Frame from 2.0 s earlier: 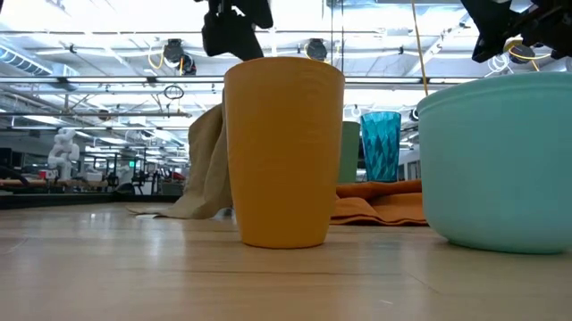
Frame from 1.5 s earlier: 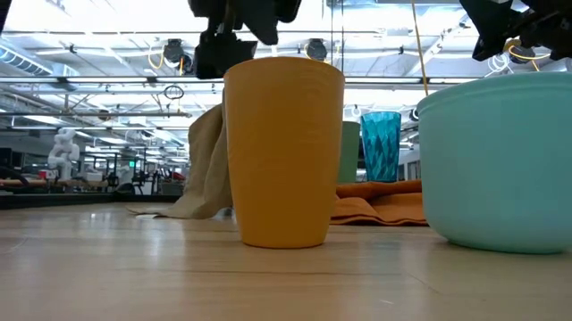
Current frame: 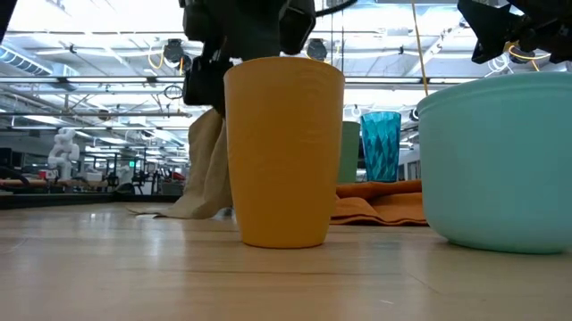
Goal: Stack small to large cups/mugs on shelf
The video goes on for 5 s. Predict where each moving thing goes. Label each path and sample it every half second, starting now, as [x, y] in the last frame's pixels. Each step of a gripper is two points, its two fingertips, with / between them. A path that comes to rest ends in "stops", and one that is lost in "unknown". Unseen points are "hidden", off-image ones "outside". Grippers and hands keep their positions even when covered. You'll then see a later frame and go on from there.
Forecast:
orange plastic cup: [284, 152] [285, 151] [284, 148] [287, 115] [299, 67] [303, 79] [308, 90] [305, 103] [300, 117] [297, 128] [297, 138]
robot's left gripper: [253, 126]/[274, 82] [257, 132]/[277, 91] [263, 117]/[265, 111] [268, 118]/[268, 118] [288, 57]/[288, 57] [292, 67]/[292, 67] [301, 82]/[301, 82] [294, 90]/[294, 90] [293, 106]/[293, 106] [294, 116]/[294, 116] [291, 121]/[291, 121]

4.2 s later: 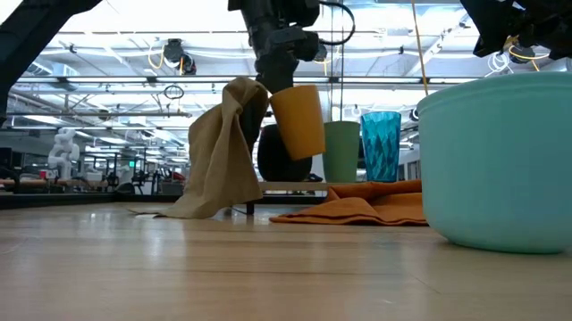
orange plastic cup: [298, 122] [297, 132] [297, 142] stops
robot's left gripper: [293, 108]/[293, 108] [289, 118]/[289, 118] [292, 126]/[293, 125] [292, 127]/[293, 126] [292, 127]/[293, 126] [290, 127]/[294, 123] [296, 72]/[302, 60] outside outside outside outside

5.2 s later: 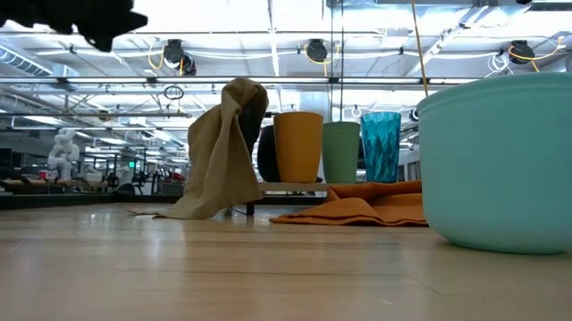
robot's left gripper: [145, 13]/outside [115, 23]/[100, 5] [117, 39]/[102, 21] [118, 44]/[104, 26] [118, 44]/[104, 25] [120, 41]/[106, 23] [120, 43]/[107, 23] [122, 43]/[110, 23] [121, 43]/[110, 24] stops
robot's right gripper: outside outside outside outside outside outside outside/[416, 9] [469, 2]/[438, 39] [464, 32]/[432, 69] [456, 72]/[427, 105] [462, 95]/[431, 128]

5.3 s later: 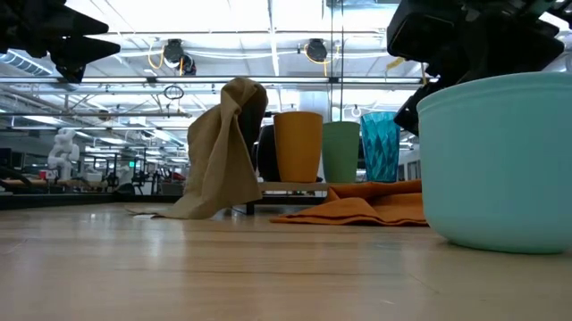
mint green mug: [504, 163] [496, 128] [421, 82] [374, 83] [367, 121] [362, 139] [359, 145] [355, 150] stops
robot's right gripper: [458, 98]/[431, 127] [441, 116]/[440, 117] [394, 64]/[394, 64] [374, 89]/[374, 89] [364, 111]/[364, 111] [356, 120]/[356, 120] [352, 132]/[352, 132] [350, 130]/[350, 130] [350, 131]/[350, 131] [348, 128]/[348, 130] [350, 94]/[350, 97]

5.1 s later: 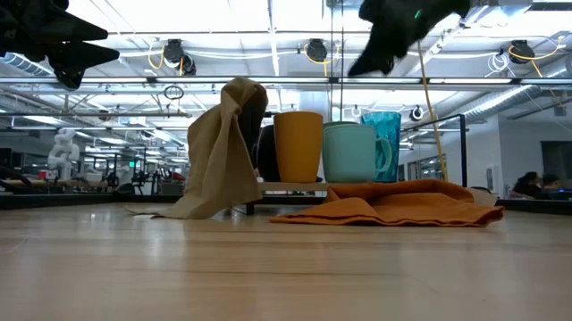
robot's left gripper: [119, 54]/[108, 35] [120, 52]/[108, 32] [120, 49]/[109, 28] [120, 50]/[109, 30] [123, 46]/[115, 26] [126, 55]/[119, 33] [134, 54]/[127, 34] stops
robot's right gripper: [353, 73]/[353, 76] outside outside outside outside outside outside outside outside outside outside

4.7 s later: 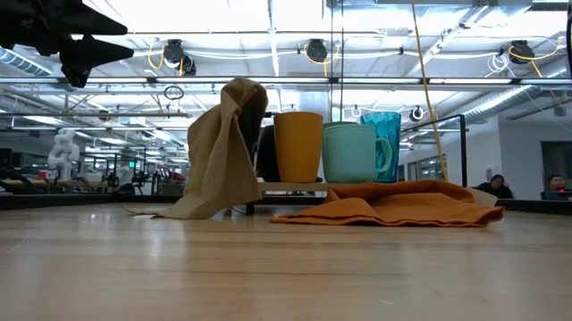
clear glass mug: hidden hidden hidden hidden hidden [549, 80] [469, 47] [429, 61] [422, 89] [413, 111] [419, 129]
robot's right gripper: outside outside outside outside outside outside [465, 40]/[465, 40] [430, 62]/[430, 62] [427, 79]/[427, 79] [421, 101]/[421, 101] [428, 118]/[428, 118]

